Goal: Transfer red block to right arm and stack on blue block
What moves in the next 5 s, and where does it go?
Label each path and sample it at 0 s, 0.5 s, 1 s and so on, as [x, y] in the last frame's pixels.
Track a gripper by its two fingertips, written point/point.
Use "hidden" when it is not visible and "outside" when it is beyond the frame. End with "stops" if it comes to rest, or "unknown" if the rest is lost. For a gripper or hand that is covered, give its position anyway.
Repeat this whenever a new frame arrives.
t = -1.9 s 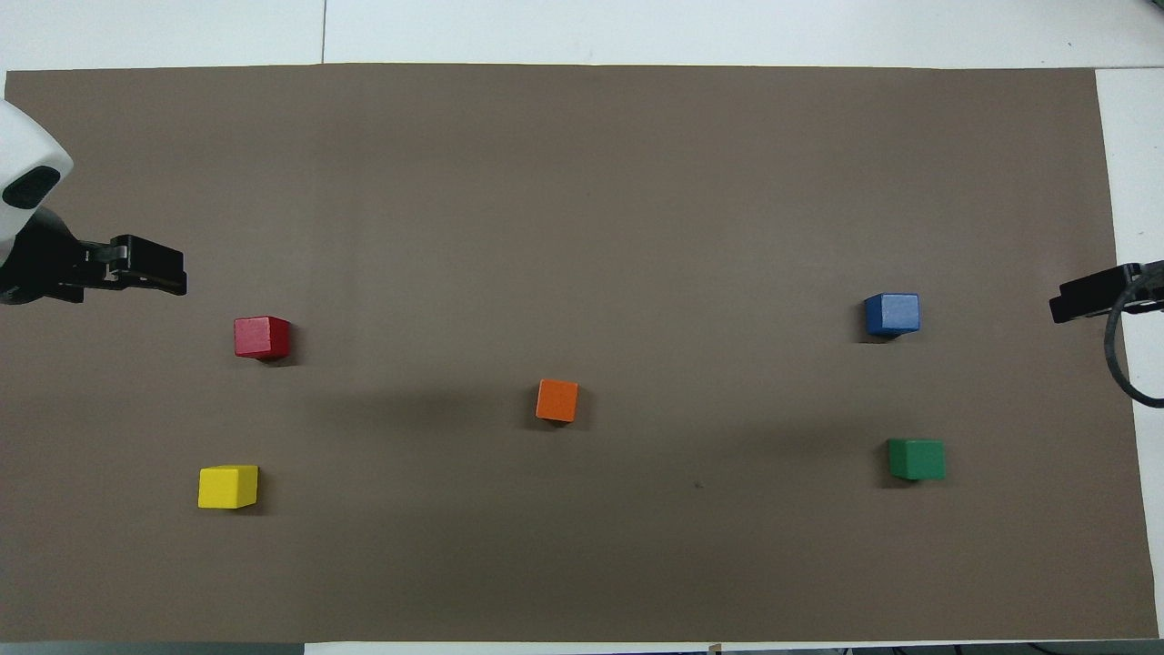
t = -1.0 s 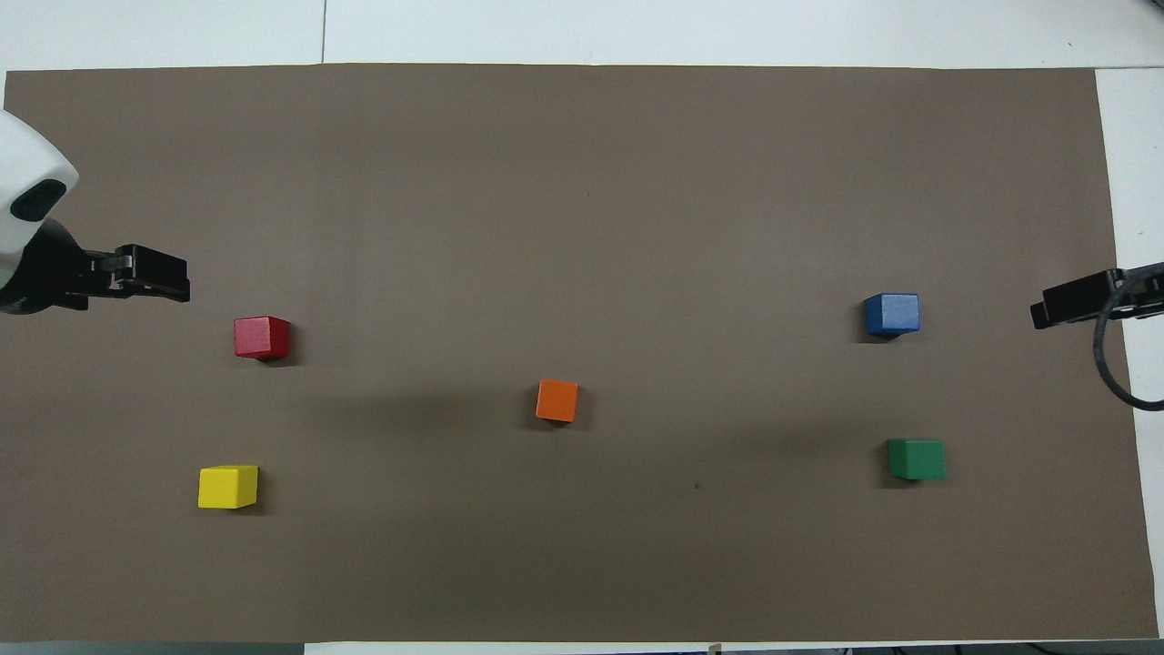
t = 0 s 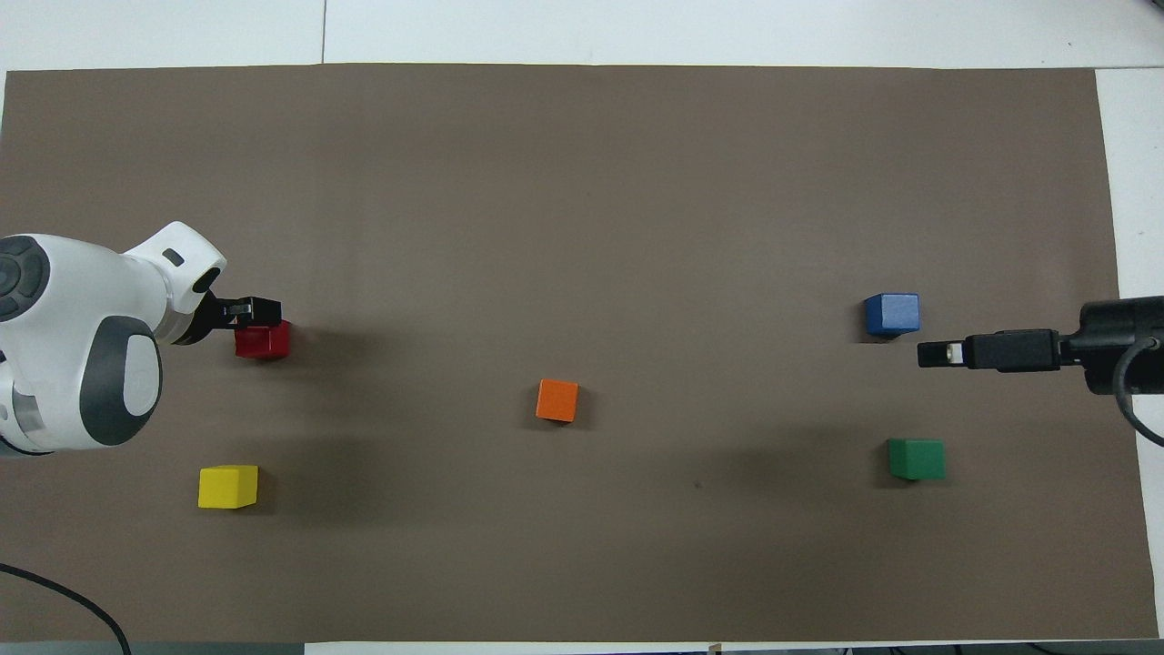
red block: [262, 338] [262, 338] [250, 332] [301, 295] [456, 324] [563, 355] [587, 392] [597, 410] [593, 410] [584, 410] [580, 404]
robot's left gripper: [265, 311]/[197, 317] [274, 325]/[209, 330] [260, 317]/[223, 325] [285, 266]/[248, 297] [483, 345]/[463, 402] [561, 301]/[569, 362] [570, 345]/[581, 403] [588, 378]/[598, 436] [579, 376]/[590, 433] [575, 369]/[588, 438] [468, 281]/[475, 386]
robot's right gripper: [946, 355]/[918, 355] [880, 335]/[883, 335] [769, 340]/[801, 339] [656, 337]/[716, 330] [610, 369]/[689, 360] [584, 401]/[667, 387] [566, 397]/[654, 386] [550, 401]/[637, 389] [554, 393]/[604, 386] [549, 394]/[596, 386] [544, 392]/[592, 386]

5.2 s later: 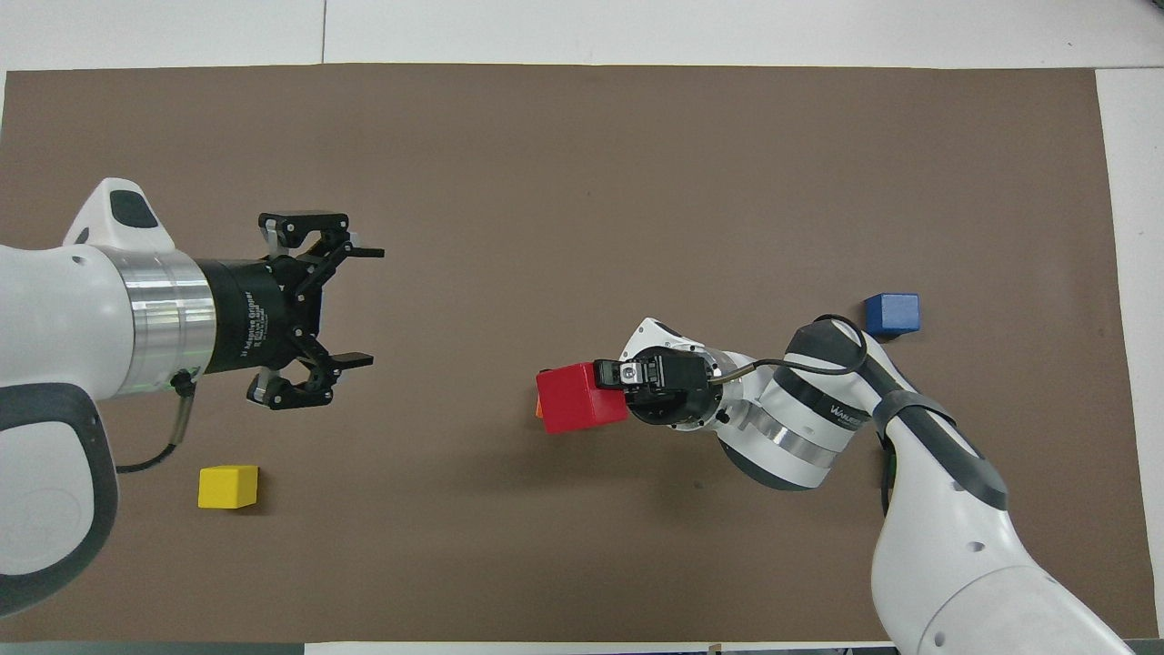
red block: [582, 397] [646, 372] [732, 357] [838, 424] [926, 413] [954, 372] [937, 340] [923, 322] [913, 309] [909, 306] [904, 306]
robot's left gripper: [375, 250]/[367, 348] [275, 276]/[214, 333] [214, 265]/[122, 289] [192, 265]/[99, 288] [200, 272]/[101, 284] [178, 285]/[74, 291] [179, 286]/[76, 292] [171, 286]/[68, 293] [162, 281]/[66, 296] [181, 278]/[82, 288] [188, 269]/[87, 276]
robot's right gripper: [547, 381]/[596, 372] [605, 362]/[652, 347] [689, 350]/[728, 324] [803, 412]/[810, 402] [925, 417]/[896, 417] [960, 350]/[912, 350] [956, 321]/[910, 323] [947, 305]/[904, 307] [934, 291]/[893, 292] [930, 289]/[889, 288] [922, 294]/[882, 292]

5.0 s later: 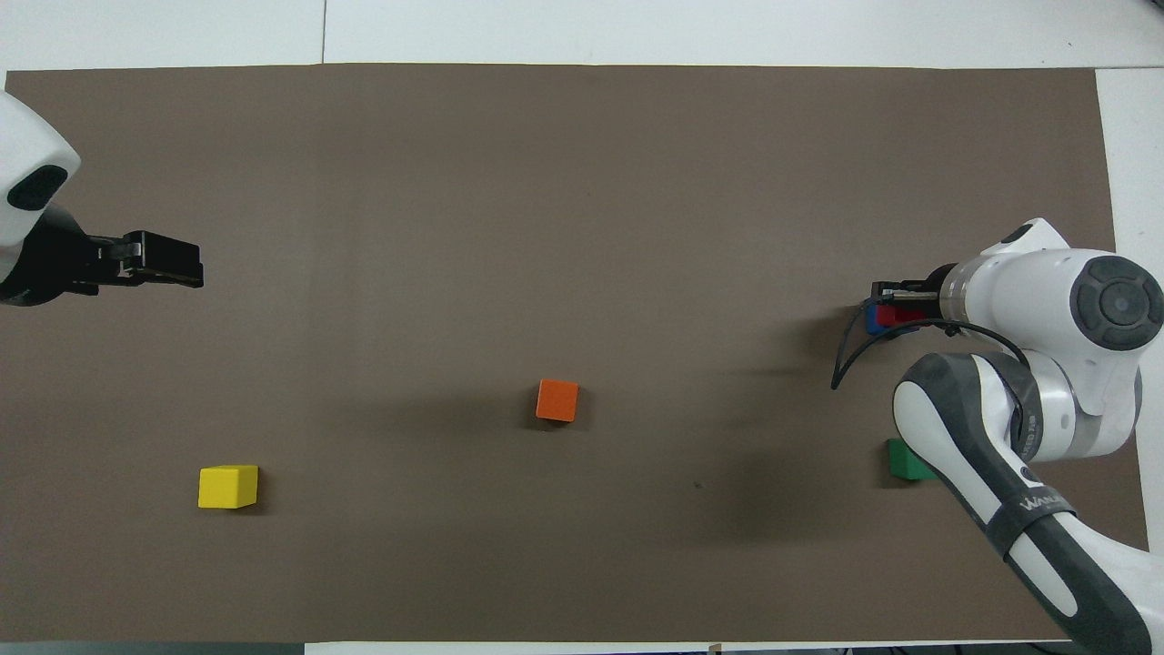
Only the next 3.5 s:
robot's right gripper: [922, 293]/[882, 291] [923, 295]/[880, 293] [939, 296]/[871, 292] [984, 282]/[907, 287] [1054, 285]/[966, 296] [1155, 292]/[1052, 306] outside/[1087, 315] outside/[1085, 314]

